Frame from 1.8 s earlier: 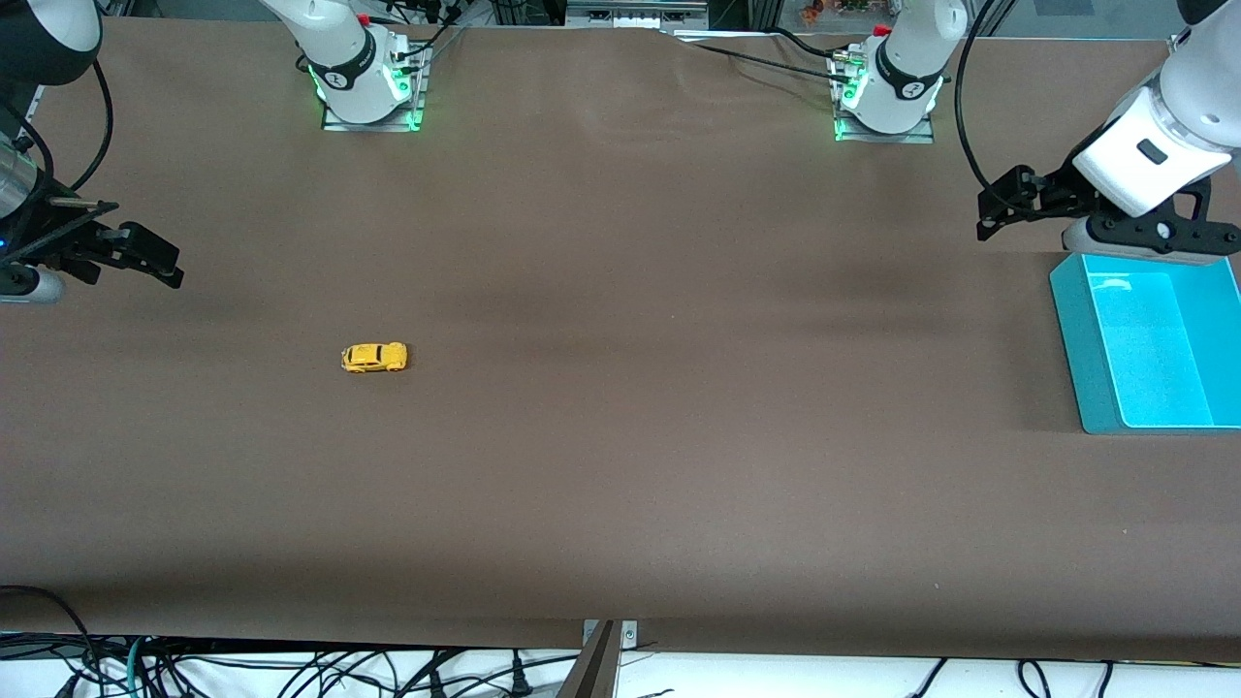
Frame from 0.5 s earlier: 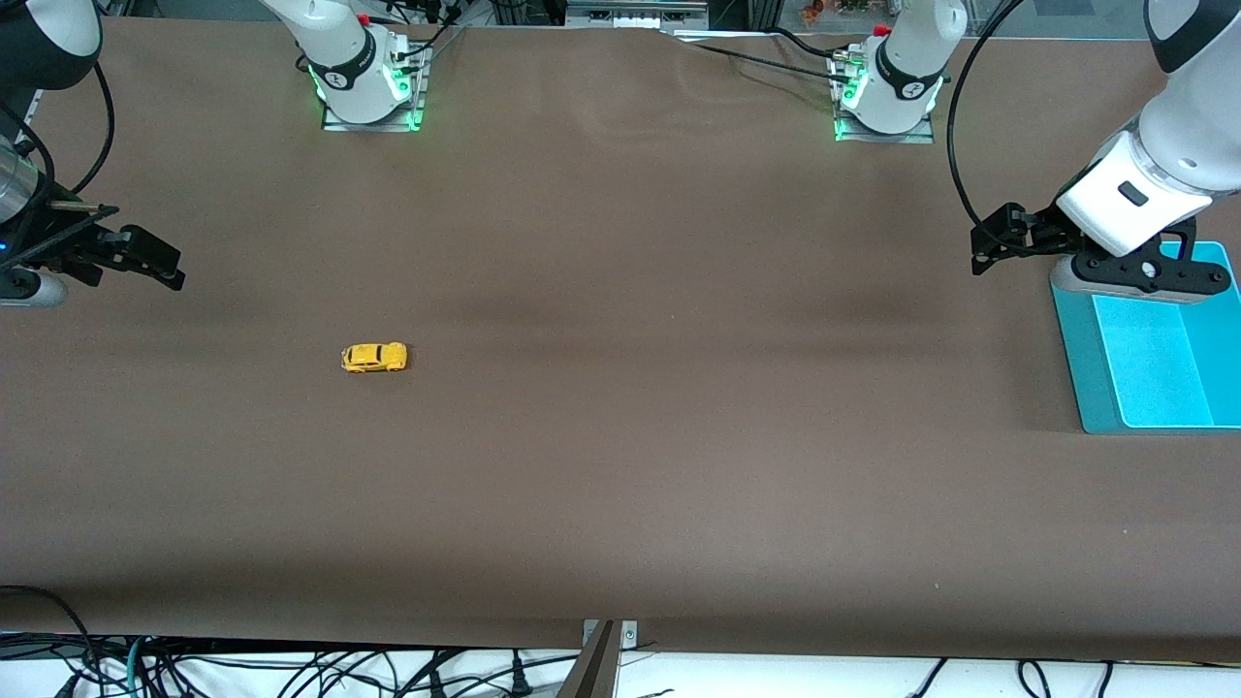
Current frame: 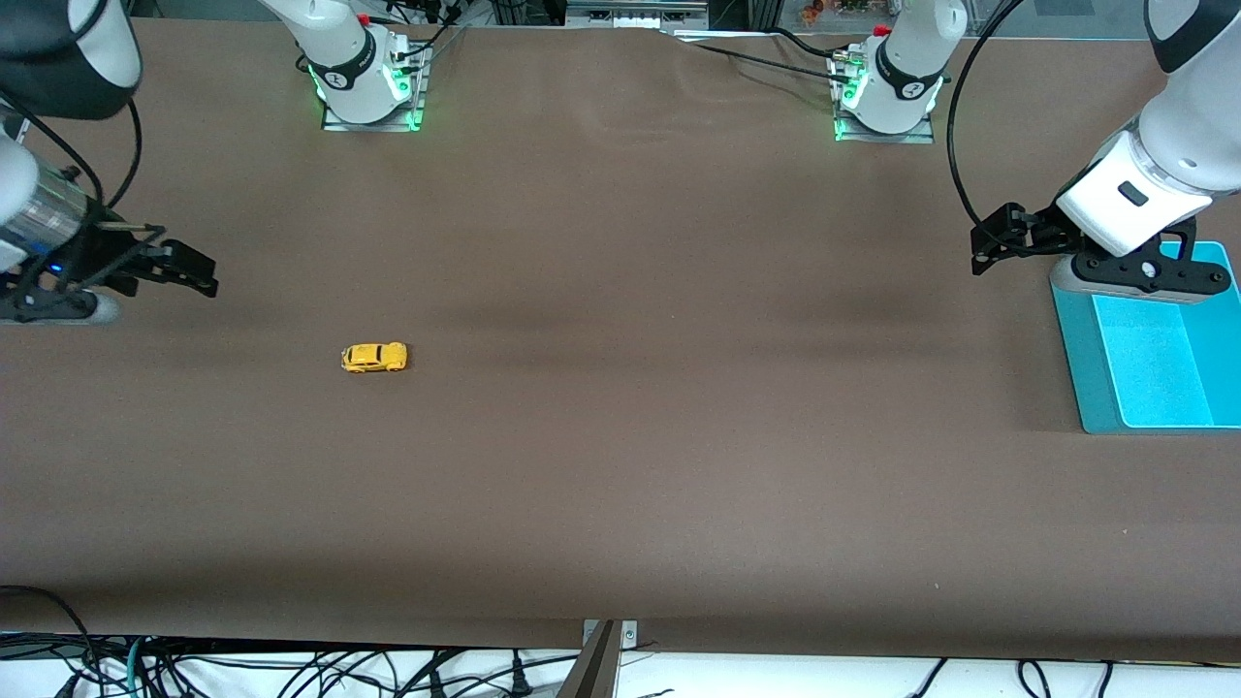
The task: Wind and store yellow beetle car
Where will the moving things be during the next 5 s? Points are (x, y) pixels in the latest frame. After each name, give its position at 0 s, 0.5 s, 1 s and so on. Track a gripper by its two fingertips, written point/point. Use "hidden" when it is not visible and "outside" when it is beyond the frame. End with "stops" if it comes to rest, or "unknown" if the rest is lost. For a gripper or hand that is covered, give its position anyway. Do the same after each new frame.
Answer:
robot's right gripper: (139, 289)/(211, 290) (202, 329)/(266, 299) (271, 368)/(310, 318) (335, 375)/(354, 325) (353, 373)/(365, 326) (368, 374)/(376, 330) (371, 372)/(377, 328) (372, 367)/(376, 340) (371, 366)/(374, 344) (363, 366)/(367, 345) (351, 367)/(355, 346)

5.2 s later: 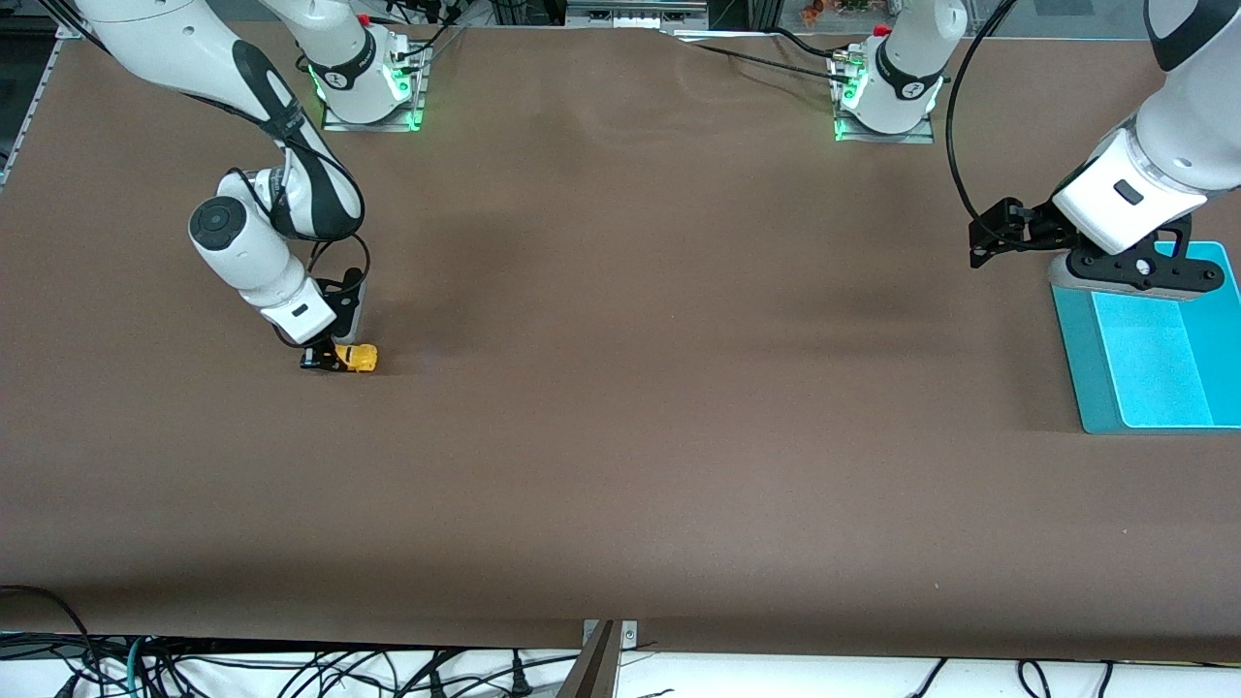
yellow toy beetle car: (345, 357) (328, 357) (312, 357) (301, 356) (299, 354) (296, 352) (343, 353) (469, 360) (594, 366) (653, 370) (661, 370)
robot's left gripper: (975, 259)/(1054, 269) (975, 259)/(1054, 269) (975, 259)/(1054, 269) (976, 259)/(1054, 269) (976, 259)/(1055, 269) (976, 259)/(1055, 269) (976, 259)/(1055, 269) (976, 259)/(1055, 269) (963, 256)/(1041, 267) (906, 246)/(982, 264) (775, 232)/(838, 265)
robot's right gripper: (342, 367)/(347, 346) (326, 368)/(331, 347) (307, 368)/(312, 347) (287, 367)/(292, 346) (260, 363)/(265, 343) (257, 361)/(263, 336) (259, 374)/(269, 330) (231, 380)/(248, 330) (204, 377)/(242, 324) (200, 364)/(259, 326) (198, 351)/(262, 321)

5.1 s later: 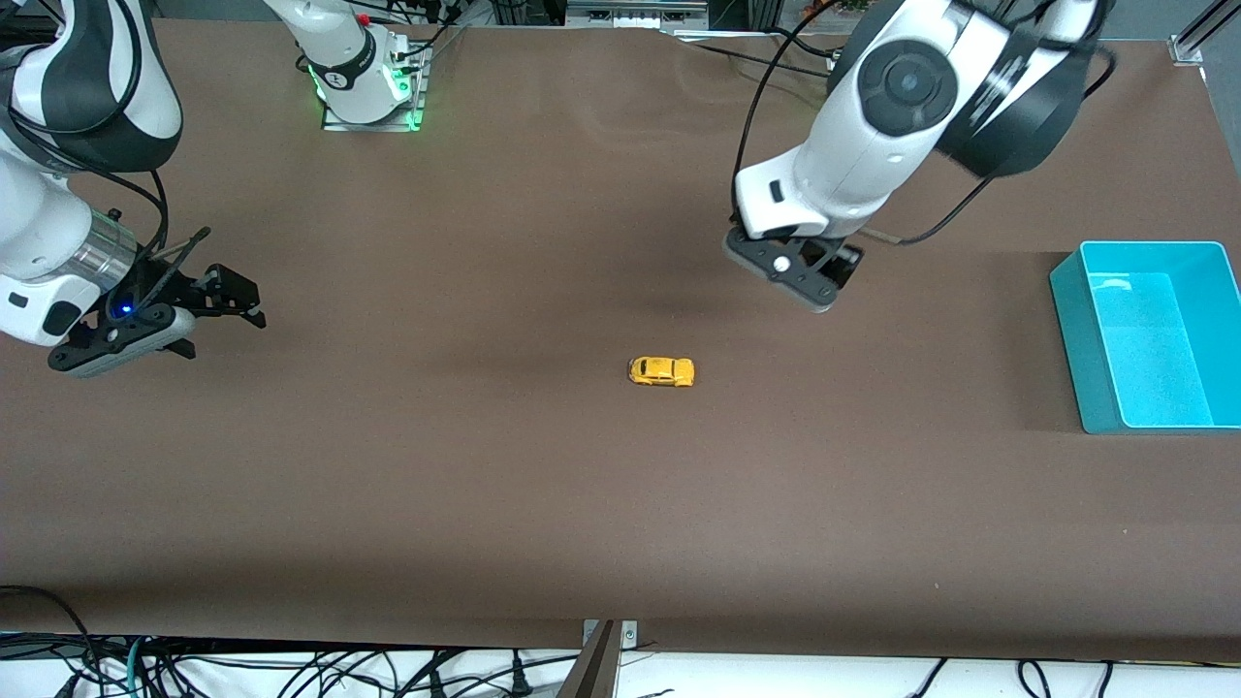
yellow toy beetle car: (661, 370) (661, 370) (661, 370) (660, 371) (669, 375) (730, 395) (838, 414) (986, 408) (1107, 367) (1146, 352) (1146, 356)
robot's left gripper: (751, 242)/(809, 279) (688, 303)/(722, 351) (659, 336)/(674, 385) (661, 339)/(670, 385) (660, 364)/(663, 387) (690, 380)/(696, 405) (856, 402)/(866, 430) (1006, 401)/(1013, 430) (1109, 352)/(1113, 380) (1201, 323)/(1206, 350) (1155, 346)/(1160, 371)
robot's right gripper: (196, 350)/(260, 322) (167, 351)/(238, 328) (144, 348)/(216, 339) (135, 337)/(207, 335) (113, 304)/(189, 304) (144, 287)/(219, 284) stops

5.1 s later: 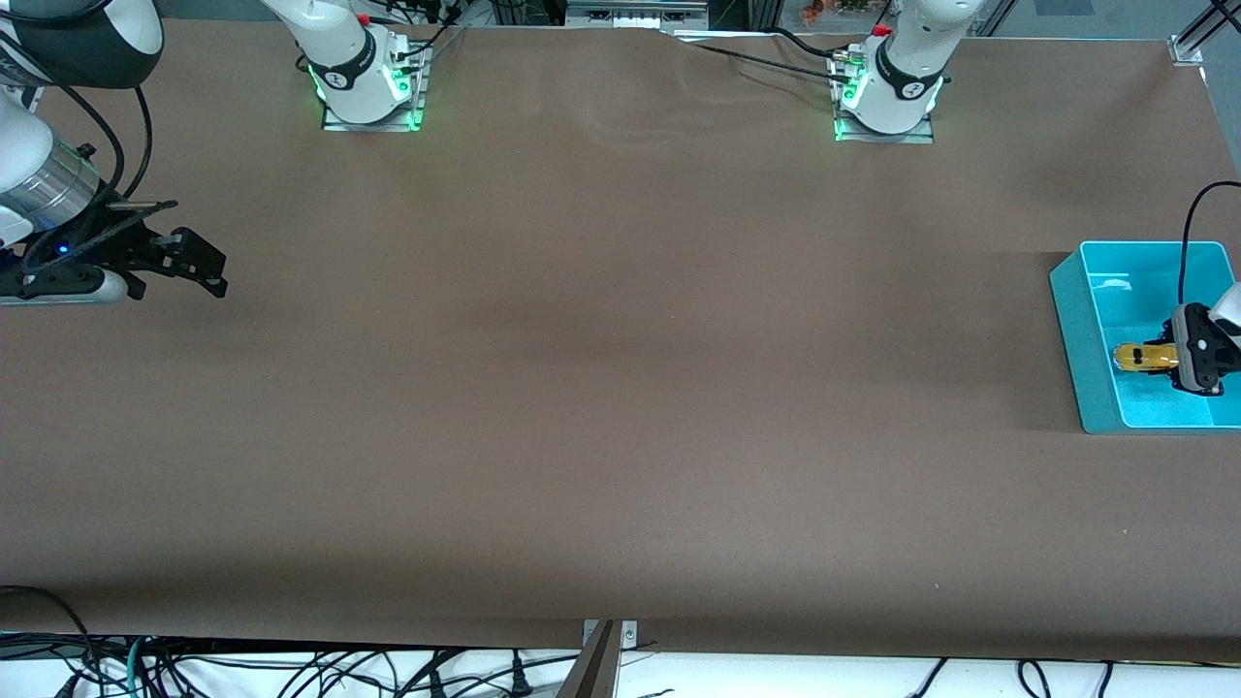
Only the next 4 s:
robot's left gripper: (1153, 347)/(1157, 372) (1158, 340)/(1165, 382) (1220, 333)/(1235, 391) (1193, 325)/(1221, 387) (1073, 336)/(1110, 399) (1004, 318)/(1060, 373) (984, 305)/(1058, 340) (1021, 291)/(1102, 313) (1015, 268)/(1093, 285)

